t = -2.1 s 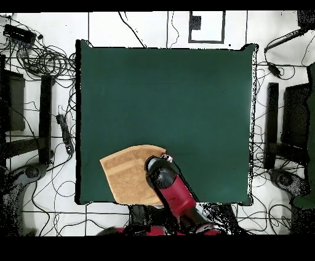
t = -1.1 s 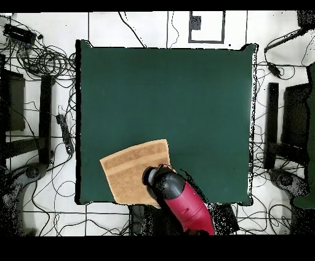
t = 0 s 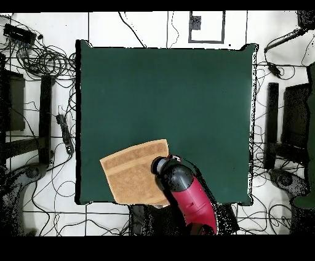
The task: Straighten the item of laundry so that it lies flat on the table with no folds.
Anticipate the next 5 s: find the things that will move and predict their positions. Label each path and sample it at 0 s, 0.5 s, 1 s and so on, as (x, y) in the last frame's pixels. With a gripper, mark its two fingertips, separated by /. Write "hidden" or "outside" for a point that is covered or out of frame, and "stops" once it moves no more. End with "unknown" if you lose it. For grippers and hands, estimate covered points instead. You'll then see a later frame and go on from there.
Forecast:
orange towel: (143, 176) (143, 176) (143, 176) (143, 176) (143, 176) (143, 176) (142, 177) (142, 177) (143, 177) (148, 179) (154, 179)
gripper: (173, 164)/(168, 173) (168, 158)/(163, 167) (165, 153)/(159, 161) (167, 148)/(162, 155) (167, 149)/(162, 156) (162, 149)/(157, 156) (155, 154)/(155, 154) (155, 154)/(155, 154) (161, 155)/(161, 155) (176, 164)/(176, 164) (183, 168)/(183, 168)

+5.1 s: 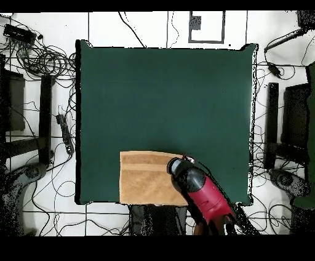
orange towel: (155, 179) (166, 176) (171, 173) stops
gripper: (183, 168)/(183, 168) (196, 164)/(196, 164) (209, 151)/(205, 159) (218, 131)/(217, 139) (219, 126)/(219, 135) (192, 131)/(190, 140) (175, 153)/(173, 162) (173, 169)/(171, 177) (168, 175)/(166, 184) (178, 173)/(176, 182) (198, 162)/(194, 172)

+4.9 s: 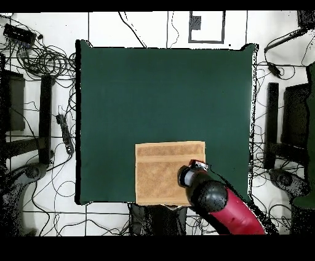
gripper: (193, 165)/(189, 174) (209, 155)/(204, 164) (201, 150)/(196, 158) (194, 145)/(189, 154) (198, 143)/(193, 151) (185, 133)/(179, 140) (186, 125)/(180, 133) (176, 125)/(170, 133) (172, 120)/(166, 129) (187, 123)/(182, 131) (182, 126)/(178, 135)

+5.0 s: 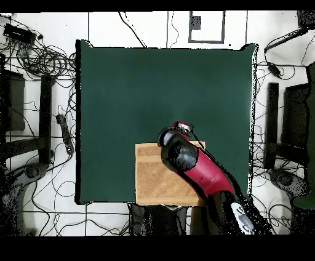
gripper: (181, 126)/(177, 135) (176, 130)/(174, 140) (175, 133)/(174, 142) (172, 136)/(171, 145) (172, 137)/(171, 145) (171, 143)/(171, 143) stops

